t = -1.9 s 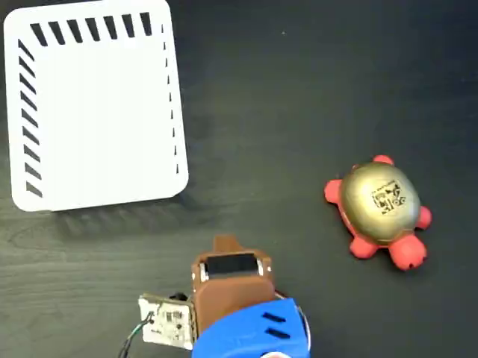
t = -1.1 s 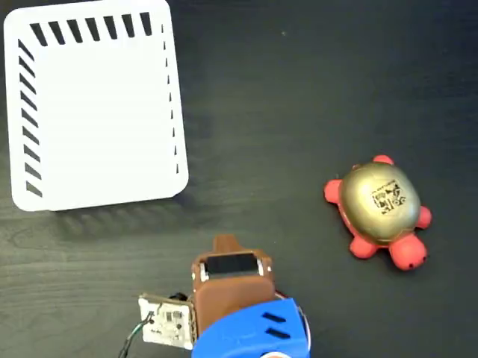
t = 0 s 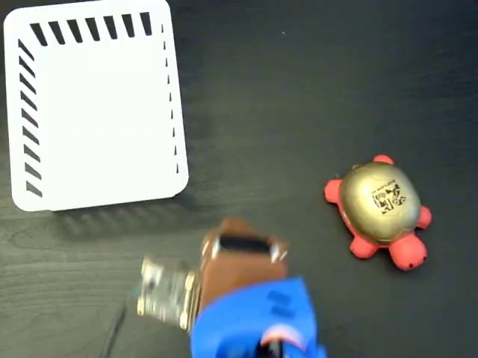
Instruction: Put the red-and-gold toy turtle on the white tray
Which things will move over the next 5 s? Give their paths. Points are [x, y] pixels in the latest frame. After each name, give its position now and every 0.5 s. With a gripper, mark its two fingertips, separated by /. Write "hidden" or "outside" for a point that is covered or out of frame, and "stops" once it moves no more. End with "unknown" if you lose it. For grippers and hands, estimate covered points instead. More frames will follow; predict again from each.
brown robot gripper: [235, 230]/[235, 221] [307, 189]/[314, 181] [329, 201]/[344, 184] [346, 217]/[372, 191] [354, 220]/[397, 178] [357, 219]/[412, 167] [357, 215]/[415, 164] [352, 215]/[412, 163] [352, 221]/[413, 169] [352, 223]/[412, 172] [352, 224]/[406, 177]

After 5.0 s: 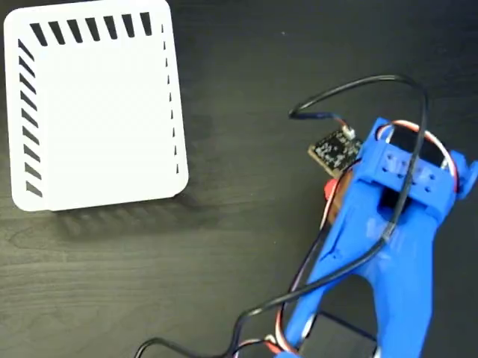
red-and-gold toy turtle: [381, 208] [381, 205] [400, 160] [280, 72] [161, 50] [114, 76] [97, 88] [106, 90] [111, 97] [107, 96] [107, 95]
brown robot gripper: [352, 224]/[406, 177] [354, 222]/[405, 174] [371, 179]/[426, 126] [265, 104]/[284, 33] [153, 85]/[153, 10] [108, 111]/[105, 38] [91, 121]/[87, 50] [99, 122]/[98, 52] [103, 127]/[105, 58] [100, 128]/[102, 50] [98, 121]/[91, 35]

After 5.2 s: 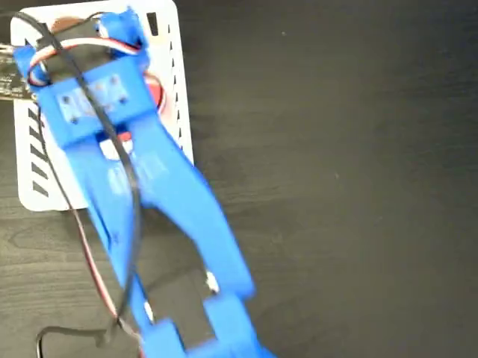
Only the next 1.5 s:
brown robot gripper: [96, 117]/[86, 28] [126, 91]/[113, 25] [182, 152]/[177, 133] [203, 212]/[200, 201]

